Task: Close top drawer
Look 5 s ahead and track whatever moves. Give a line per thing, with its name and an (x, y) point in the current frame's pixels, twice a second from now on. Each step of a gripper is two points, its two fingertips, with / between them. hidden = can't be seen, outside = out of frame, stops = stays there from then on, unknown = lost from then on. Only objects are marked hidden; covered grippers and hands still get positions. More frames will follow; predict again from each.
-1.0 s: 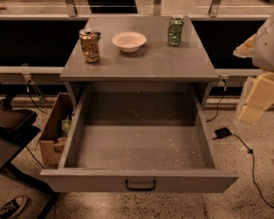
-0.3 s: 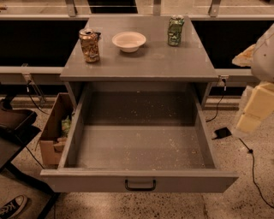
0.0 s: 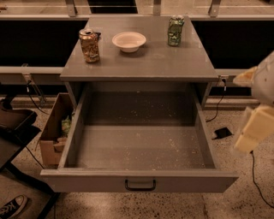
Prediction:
grey drawer with black handle: (140, 137) (140, 137) (140, 137) (140, 137) (140, 132) (140, 125) (140, 122) (140, 115) (140, 108) (139, 105) (139, 99)
white gripper with yellow fingers: (234, 80)/(238, 152) (223, 134)/(219, 184) (206, 196)/(204, 207) (195, 199)/(190, 211) (188, 195)/(183, 207) (185, 179)/(182, 187) (185, 173)/(182, 181) (185, 165)/(182, 172) (186, 157)/(182, 163) (187, 144)/(183, 151) (189, 134)/(185, 141)

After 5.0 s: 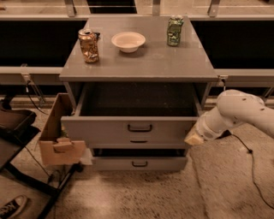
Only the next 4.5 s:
grey drawer with black handle: (139, 99) (139, 97) (139, 94) (139, 91) (140, 89) (139, 87) stops
white gripper with yellow fingers: (189, 134)/(185, 141) (188, 133)/(185, 140) (187, 130)/(183, 137) (184, 127)/(180, 133) (182, 123)/(178, 130) (182, 121)/(178, 136) (182, 120)/(177, 142) (182, 118)/(177, 145) (182, 118)/(176, 141) (179, 126)/(176, 138)

